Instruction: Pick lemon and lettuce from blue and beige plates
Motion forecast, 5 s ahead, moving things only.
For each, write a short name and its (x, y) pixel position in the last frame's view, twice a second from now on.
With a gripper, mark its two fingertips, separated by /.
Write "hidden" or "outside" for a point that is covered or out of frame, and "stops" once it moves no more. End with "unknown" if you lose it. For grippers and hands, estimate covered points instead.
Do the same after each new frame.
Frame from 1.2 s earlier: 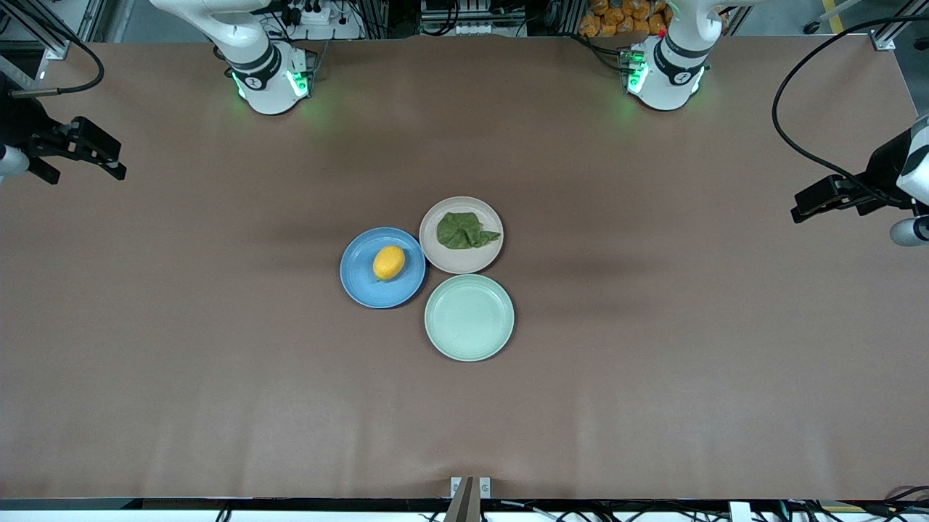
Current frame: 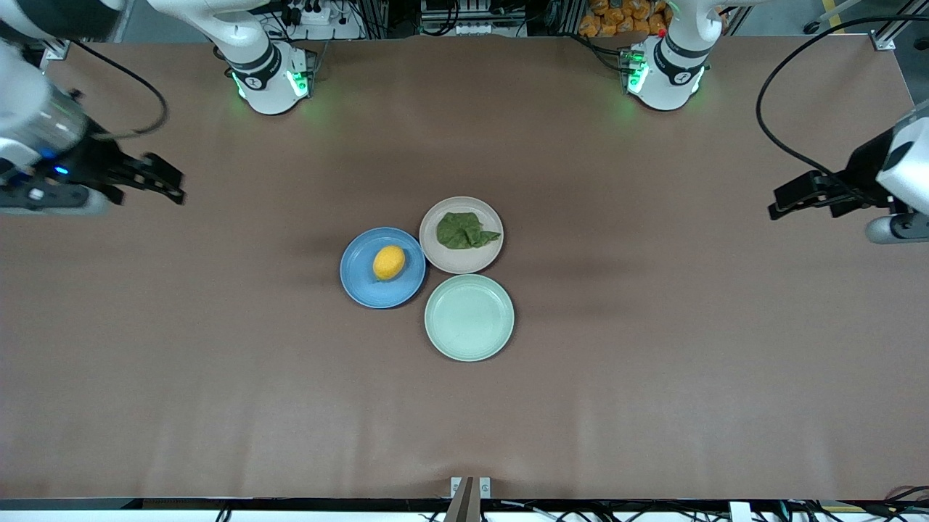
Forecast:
yellow lemon: (389, 262) (389, 262) (389, 262) (389, 262) (389, 262) (389, 262) (376, 266) (298, 288) (221, 310) (221, 322) (228, 323)
robot's left gripper: (770, 216)/(826, 213) (675, 222)/(728, 225) (551, 225)/(599, 224) (500, 233)/(542, 231) (461, 221)/(501, 221) (451, 224)/(489, 220) (448, 226)/(484, 220) (449, 231)/(485, 225) (449, 235)/(484, 229) (450, 237)/(482, 232) (455, 239)/(473, 235)
robot's right gripper: (128, 201)/(184, 201) (253, 235)/(301, 242) (309, 262)/(351, 269) (336, 274)/(374, 284) (360, 271)/(396, 281) (370, 264)/(405, 274) (369, 256)/(396, 259) (291, 276)/(322, 276) (191, 306)/(221, 304) (214, 320)/(241, 318) (205, 328)/(242, 326)

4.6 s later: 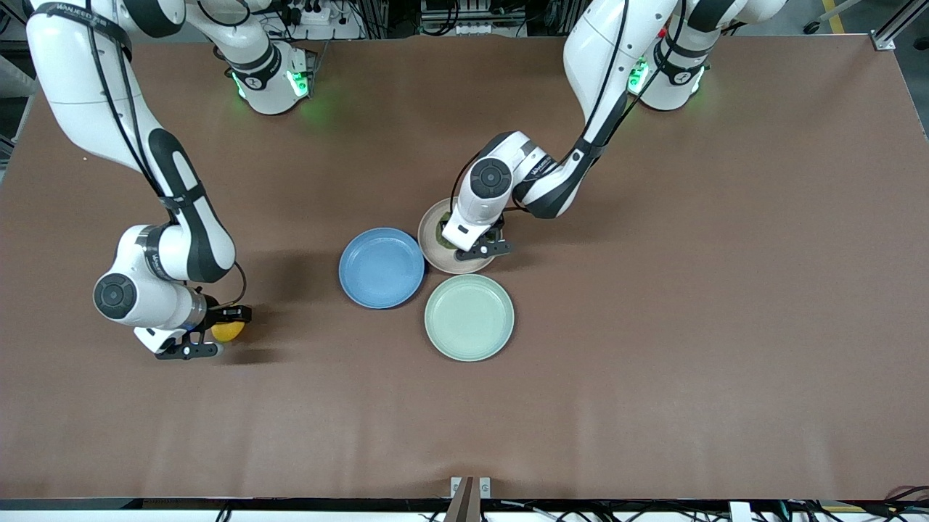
green lettuce leaf: (463, 231) (456, 234) (459, 238) (486, 239) (514, 239) (612, 264) (671, 279) (673, 282) stops
robot's left gripper: (451, 238)/(480, 232) (455, 239)/(473, 236) (467, 242)/(474, 240) (485, 242)/(486, 242) (521, 245)/(521, 244) (618, 273)/(619, 273) (690, 281)/(691, 281) (679, 288)/(687, 285) (674, 298)/(709, 290) (704, 305)/(747, 296) (746, 279)/(796, 269)
robot's right gripper: (219, 321)/(245, 319) (198, 333)/(237, 330) (127, 320)/(174, 317) (74, 292)/(130, 287) (47, 243)/(108, 236) (36, 232)/(98, 227) (41, 229)/(102, 224) (44, 228)/(105, 223) (36, 224)/(98, 218) (36, 217)/(97, 212) (39, 208)/(100, 203)

